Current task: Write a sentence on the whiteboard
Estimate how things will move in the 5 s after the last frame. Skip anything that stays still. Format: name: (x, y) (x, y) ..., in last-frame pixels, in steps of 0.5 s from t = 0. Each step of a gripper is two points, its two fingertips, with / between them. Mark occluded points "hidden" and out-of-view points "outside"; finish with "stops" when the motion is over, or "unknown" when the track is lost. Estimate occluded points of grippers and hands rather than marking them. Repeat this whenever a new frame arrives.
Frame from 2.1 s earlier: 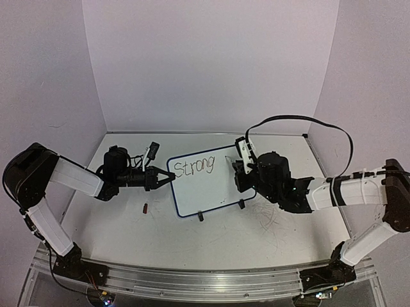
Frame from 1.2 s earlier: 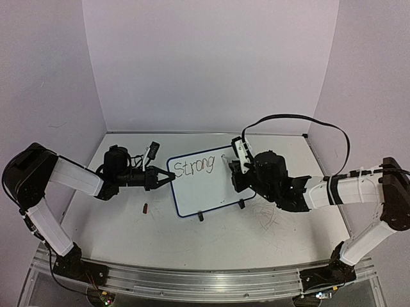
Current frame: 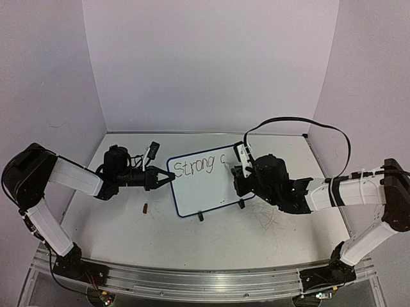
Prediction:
white marker pen: (231, 170) (232, 167) (231, 163) (232, 164) (235, 162) (237, 161) (236, 159) (235, 159) (235, 160) (237, 168) (236, 168)
right gripper: (233, 168)/(231, 171) (233, 165)/(231, 168) (233, 162)/(230, 164) (234, 163)/(231, 165) (236, 161)/(233, 164) (238, 159)/(236, 162) (237, 157)/(235, 160) (236, 157)/(234, 160) (236, 159)/(234, 162) (237, 167)/(235, 169) (237, 166)/(235, 168)

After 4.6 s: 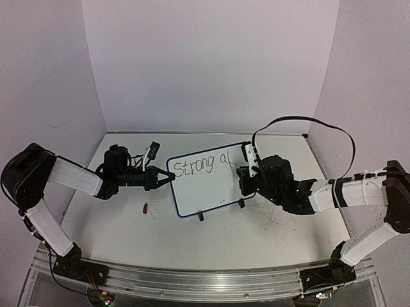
white marker pen: (237, 170) (236, 167) (234, 164) (234, 161) (241, 159) (245, 160) (225, 172) (207, 182) (191, 191) (186, 196) (189, 193)
right gripper: (238, 168)/(236, 171) (237, 165)/(234, 168) (236, 162)/(233, 165) (235, 160)/(233, 163) (243, 158)/(240, 161) (246, 159)/(244, 162) (226, 171)/(224, 174) (209, 181)/(207, 184) (192, 190)/(190, 193) (187, 195)/(184, 197) (190, 192)/(187, 195)

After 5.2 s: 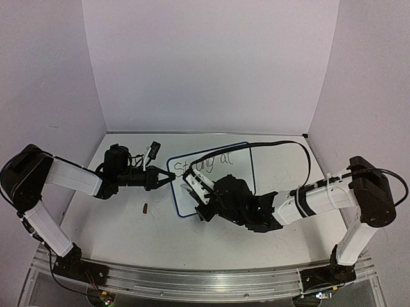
white marker pen: (190, 192) (189, 191) (189, 191) (190, 192) (191, 197) (192, 203) (192, 203) (192, 200) (192, 198) (192, 196) (193, 194)
right gripper: (192, 191)/(189, 193) (190, 189)/(188, 192) (191, 190)/(188, 192) (191, 191)/(189, 194) (191, 195)/(189, 198) (193, 201)/(191, 204) (193, 201)/(191, 204) (193, 199)/(190, 201) (193, 197)/(191, 200) (194, 194)/(192, 197) (194, 193)/(192, 196)

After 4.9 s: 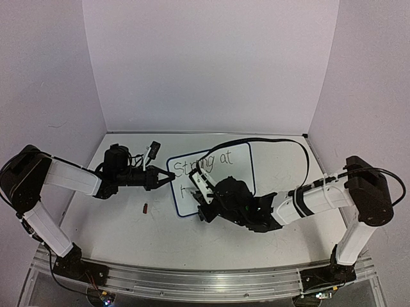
white marker pen: (193, 194) (194, 198) (199, 199) (203, 196) (199, 196) (199, 197) (199, 197) (200, 194) (199, 193) (198, 196) (198, 198)
right gripper: (194, 193)/(192, 195) (196, 197)/(193, 199) (200, 198)/(198, 201) (205, 195)/(203, 198) (199, 195)/(197, 197) (199, 196)/(197, 198) (201, 195)/(198, 198) (201, 193)/(198, 196) (200, 192)/(197, 195) (200, 195)/(197, 197) (199, 197)/(197, 200)

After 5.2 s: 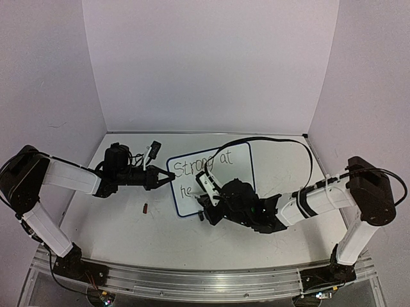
white marker pen: (198, 200) (201, 197) (204, 194) (205, 194) (206, 193) (204, 194) (203, 197) (204, 200) (207, 198) (207, 195) (206, 191)
right gripper: (199, 198)/(197, 201) (203, 195)/(200, 198) (206, 192)/(204, 195) (207, 193)/(204, 196) (207, 191)/(205, 195) (205, 193)/(203, 196) (204, 196)/(201, 198) (205, 198)/(203, 201) (208, 197)/(205, 199) (208, 194)/(206, 196) (207, 189)/(205, 193)

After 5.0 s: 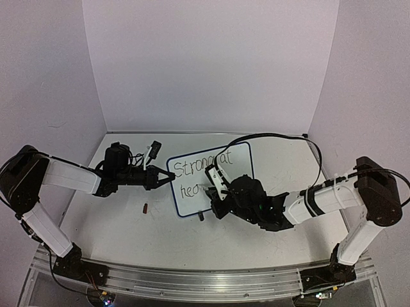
white marker pen: (206, 191) (206, 193) (207, 196) (209, 194) (213, 187) (214, 185) (211, 188) (209, 188) (210, 187) (212, 190) (213, 189)
right gripper: (207, 189)/(205, 193) (207, 192)/(206, 195) (208, 195)/(206, 197) (210, 192)/(208, 195) (215, 186)/(213, 189) (215, 185)/(213, 188) (212, 187)/(209, 191) (210, 187)/(208, 190) (211, 186)/(209, 189) (213, 189)/(211, 192) (214, 189)/(212, 192)

